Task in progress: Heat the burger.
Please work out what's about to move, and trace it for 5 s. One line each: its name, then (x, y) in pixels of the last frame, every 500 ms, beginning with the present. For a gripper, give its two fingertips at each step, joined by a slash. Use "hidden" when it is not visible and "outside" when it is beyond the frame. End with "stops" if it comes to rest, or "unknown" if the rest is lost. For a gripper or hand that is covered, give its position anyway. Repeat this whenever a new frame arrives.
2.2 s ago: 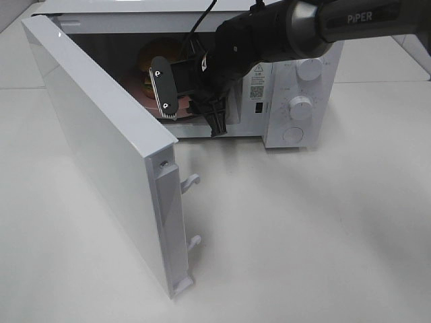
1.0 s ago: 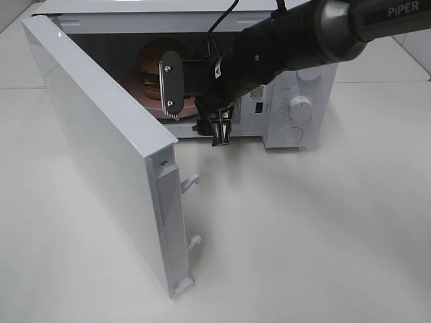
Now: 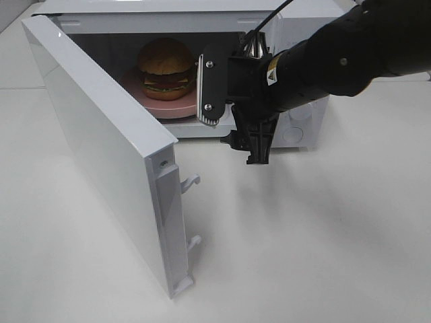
right gripper: (222, 89)/(224, 140) (251, 96)/(248, 151) (294, 110)/(278, 156) (356, 153)/(340, 182) (412, 155)/(403, 175) outside outside outside outside outside outside

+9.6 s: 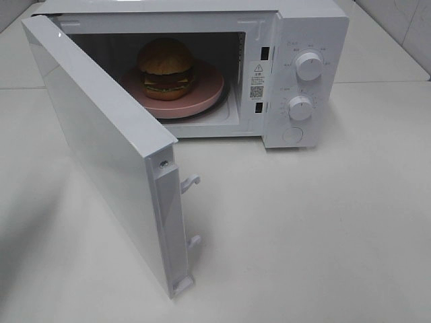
white microwave door: (109, 149) (109, 149) (109, 149) (156, 109) (160, 90) (160, 90) (160, 88) (160, 87) stops
left gripper: outside (15, 116)/(17, 125) (51, 100)/(53, 109) (88, 93)/(90, 102) (94, 92)/(96, 102) (106, 84)/(108, 94) (140, 80)/(141, 90) (174, 75)/(175, 85) (207, 71)/(208, 81) (223, 71)/(223, 80) (224, 61)/(227, 69)

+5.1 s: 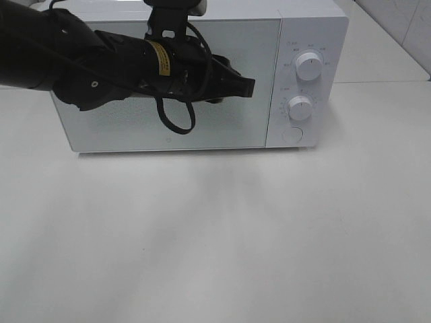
left gripper: (224, 59)/(228, 66) (248, 96)/(257, 103) (174, 137)/(184, 144) (87, 134)/(95, 131) outside outside outside outside outside outside outside

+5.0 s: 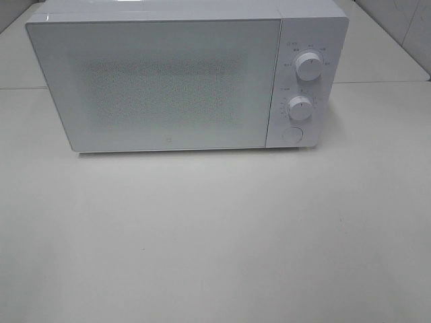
right gripper: outside outside outside outside outside (406, 59)/(430, 59) (356, 85)/(408, 84) (336, 77)/(389, 84) (302, 119)/(352, 124) (273, 120)/(326, 120) (276, 102)/(326, 102)

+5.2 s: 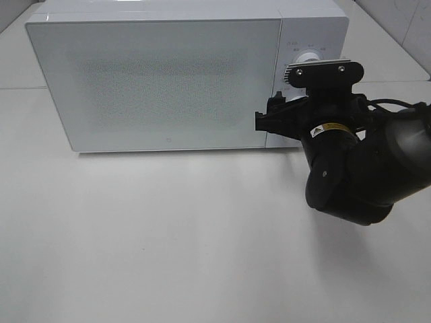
right gripper: (277, 96)/(326, 96) (274, 101)/(324, 102) (271, 104)/(322, 104) (271, 105)/(321, 104) (280, 105)/(316, 105) (289, 103)/(311, 110) (296, 97)/(305, 118) (302, 95)/(298, 120) (295, 94)/(295, 126) (283, 94)/(288, 137) (278, 95)/(288, 141)

